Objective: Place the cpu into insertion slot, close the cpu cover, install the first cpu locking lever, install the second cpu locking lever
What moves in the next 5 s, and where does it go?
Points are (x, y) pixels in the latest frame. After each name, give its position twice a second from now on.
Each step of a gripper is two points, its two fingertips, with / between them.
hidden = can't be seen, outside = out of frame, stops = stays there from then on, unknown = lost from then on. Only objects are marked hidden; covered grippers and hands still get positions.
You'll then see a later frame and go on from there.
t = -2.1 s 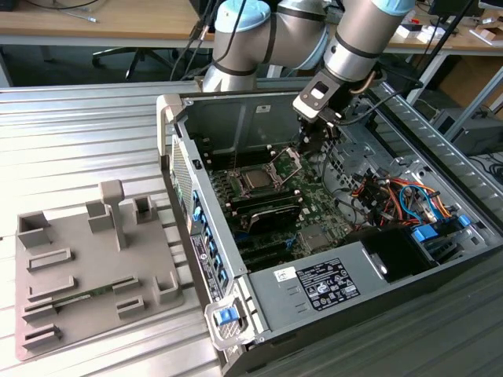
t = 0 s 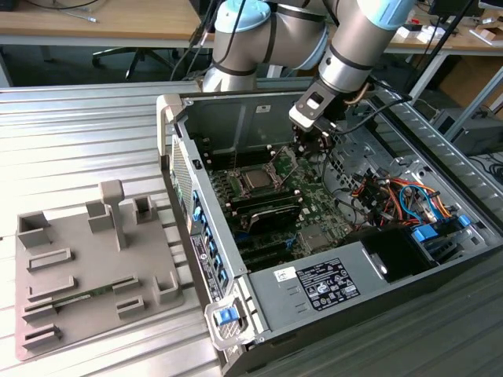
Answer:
metal CPU socket cover: (284, 164) (280, 164) (278, 164) (278, 164) (277, 164) (277, 164) (267, 170) (259, 177) stops
gripper: (297, 151)/(297, 150) (291, 152)/(291, 151) (289, 152)/(289, 152) (288, 152)/(288, 152) (288, 152)/(288, 152) (287, 153)/(287, 153) (285, 154)/(285, 154) (284, 154)/(284, 154) (281, 156)/(281, 156) stops

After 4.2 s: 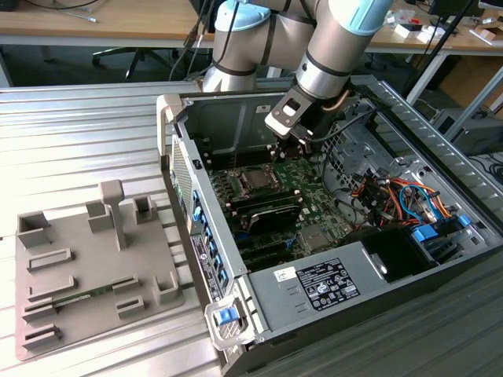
gripper: (281, 157)/(280, 157) (280, 158)/(280, 157) (279, 158)/(279, 158) (279, 159)/(279, 159) (279, 161)/(279, 161) (276, 163)/(276, 163) (273, 164)/(272, 164) (271, 165)/(271, 165) stops

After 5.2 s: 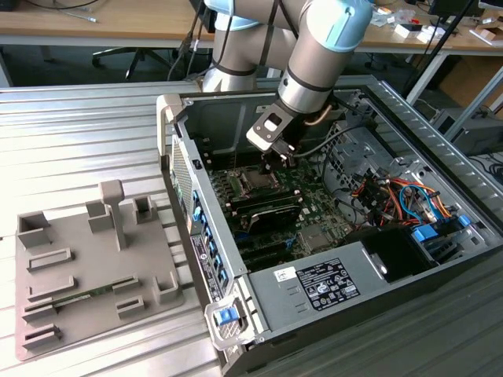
gripper: (267, 168)/(267, 168) (263, 170)/(263, 170) (260, 171)/(260, 171) (258, 172)/(258, 172) (258, 173)/(258, 173) (258, 174)/(257, 173) stops

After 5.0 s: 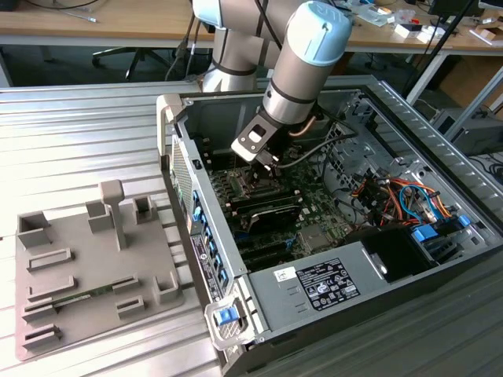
gripper: (256, 177)/(256, 177) (256, 178)/(256, 178) (256, 176)/(256, 176) (261, 174)/(260, 174) (265, 171)/(265, 171) (267, 166)/(267, 166) stops

